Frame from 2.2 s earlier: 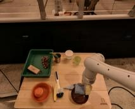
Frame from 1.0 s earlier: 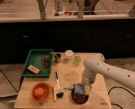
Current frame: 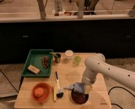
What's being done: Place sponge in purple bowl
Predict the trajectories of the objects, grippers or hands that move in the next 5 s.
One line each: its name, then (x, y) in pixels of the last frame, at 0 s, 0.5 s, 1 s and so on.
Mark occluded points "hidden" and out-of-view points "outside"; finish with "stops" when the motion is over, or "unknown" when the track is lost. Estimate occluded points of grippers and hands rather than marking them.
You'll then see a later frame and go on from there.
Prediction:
blue sponge: (79, 88) (79, 93) (80, 97) stops

